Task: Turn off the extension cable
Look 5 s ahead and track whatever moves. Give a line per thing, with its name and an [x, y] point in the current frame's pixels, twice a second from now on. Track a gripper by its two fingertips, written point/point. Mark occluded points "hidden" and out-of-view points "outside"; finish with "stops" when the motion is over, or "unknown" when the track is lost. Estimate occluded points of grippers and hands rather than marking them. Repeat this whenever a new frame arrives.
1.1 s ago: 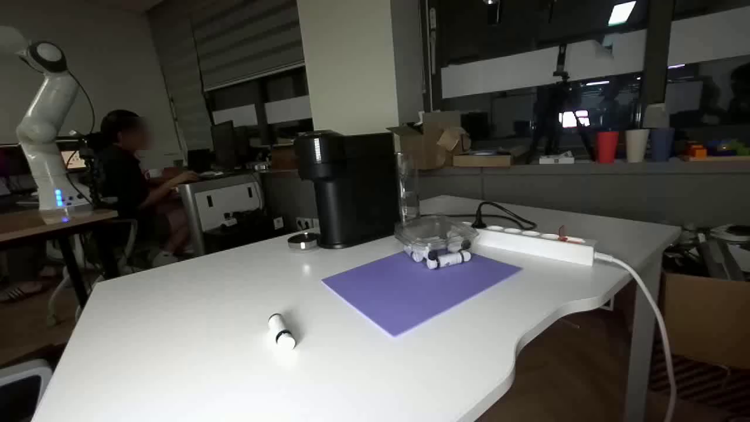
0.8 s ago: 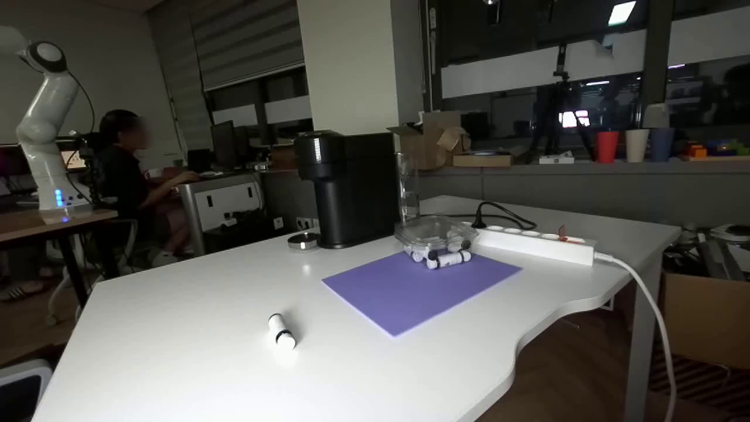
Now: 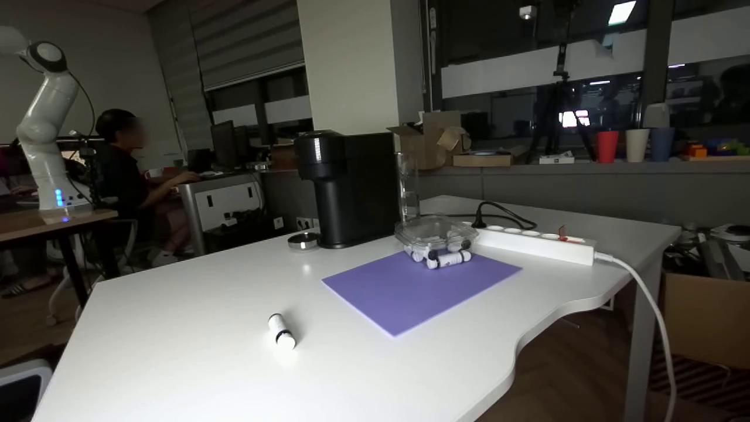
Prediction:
gripper: [557, 40]/[529, 39] [581, 68]/[569, 68] [577, 70]/[566, 70] [580, 103]/[571, 104] [571, 164]/[563, 166] [564, 198]/[563, 198] [573, 209]/[573, 209] [574, 217]/[574, 217] [574, 226]/[574, 226] [574, 227]/[574, 227] [575, 234]/[575, 234]

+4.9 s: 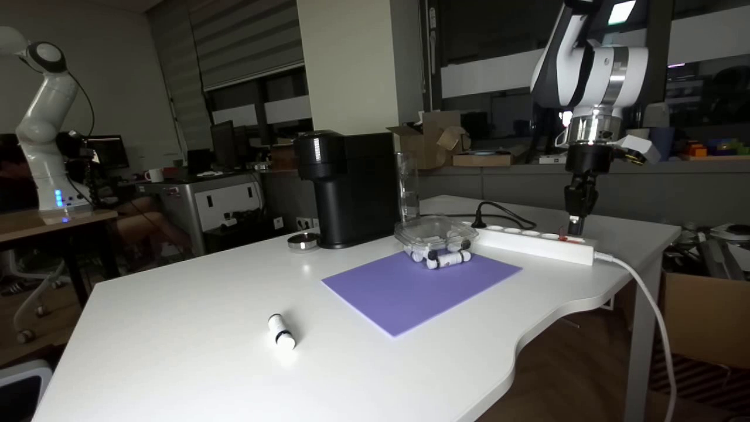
gripper: [575, 233]/[575, 233] [573, 234]/[573, 234] [573, 241]/[573, 241] [574, 241]/[573, 241] [574, 241]/[574, 241] [575, 240]/[575, 241] [576, 239]/[575, 239] [573, 238]/[573, 238] [570, 215]/[569, 215] [574, 202]/[568, 205] [579, 195]/[568, 199]

